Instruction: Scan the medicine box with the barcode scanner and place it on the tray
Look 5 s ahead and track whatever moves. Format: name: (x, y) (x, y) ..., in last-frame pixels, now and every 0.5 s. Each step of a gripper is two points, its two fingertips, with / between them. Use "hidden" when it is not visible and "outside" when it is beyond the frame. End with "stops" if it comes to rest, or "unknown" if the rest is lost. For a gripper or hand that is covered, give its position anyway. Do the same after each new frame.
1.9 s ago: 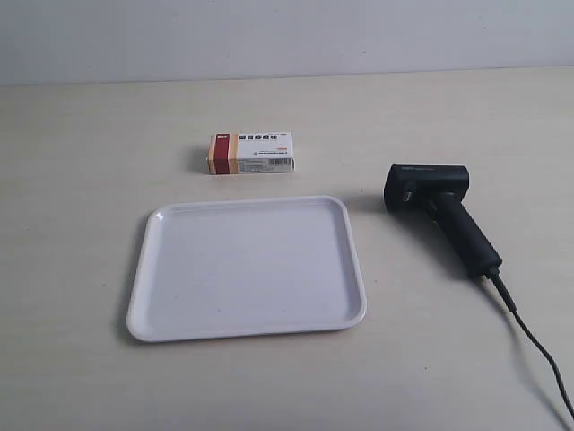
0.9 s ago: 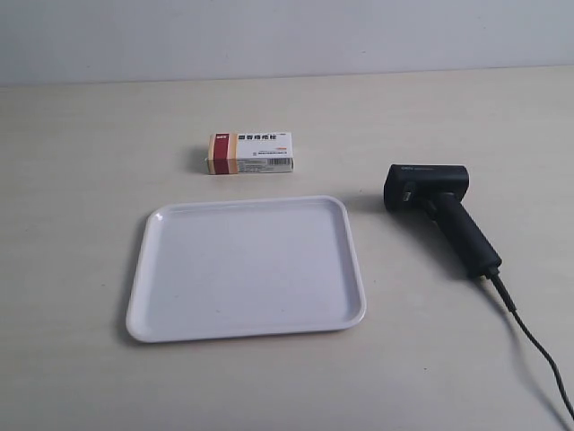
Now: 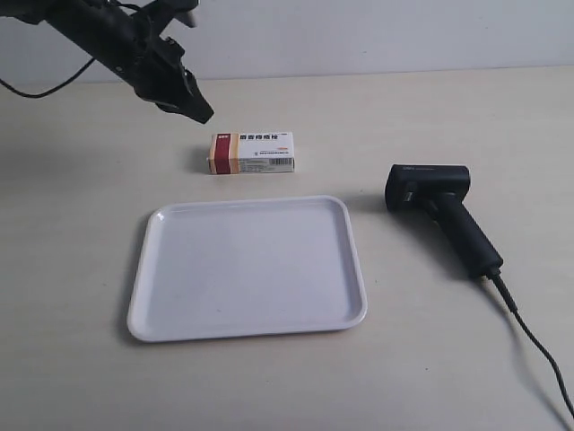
white and red medicine box: (251, 154) (251, 154) (247, 120) (234, 134) (217, 187) (216, 193) (215, 198) (215, 204) (213, 208) (222, 223) (228, 231)
black barcode scanner: (444, 214) (444, 214) (444, 214) (444, 214) (444, 214) (444, 214) (448, 209) (458, 200) (472, 194) (453, 207) (440, 217)
robot's left gripper: (207, 116)/(211, 119) (232, 126)/(248, 176) (237, 114)/(245, 144) (216, 142)/(213, 187) (212, 168)/(207, 218) (210, 173)/(207, 222) (211, 183)/(208, 229) (211, 184)/(208, 230) (208, 192)/(206, 236) (219, 207)/(218, 249) (225, 221)/(233, 255)
robot's right gripper: outside outside outside outside (430, 191)/(494, 189) (415, 215)/(462, 206) (436, 194)/(473, 184) (437, 208)/(474, 192) (450, 201)/(489, 185) (431, 213)/(468, 199) (408, 232)/(442, 222)

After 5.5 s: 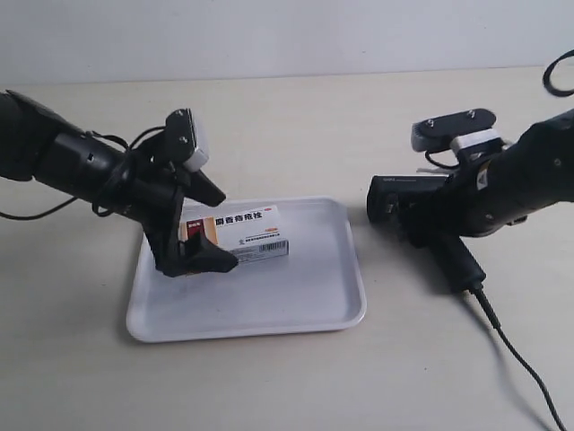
robot's left gripper: (226, 202)/(237, 266) (197, 105)/(200, 109) (71, 204)/(75, 209) outside outside outside outside stops
robot's right gripper: (400, 232)/(465, 218) (558, 43)/(559, 43) outside outside outside outside outside outside outside outside outside

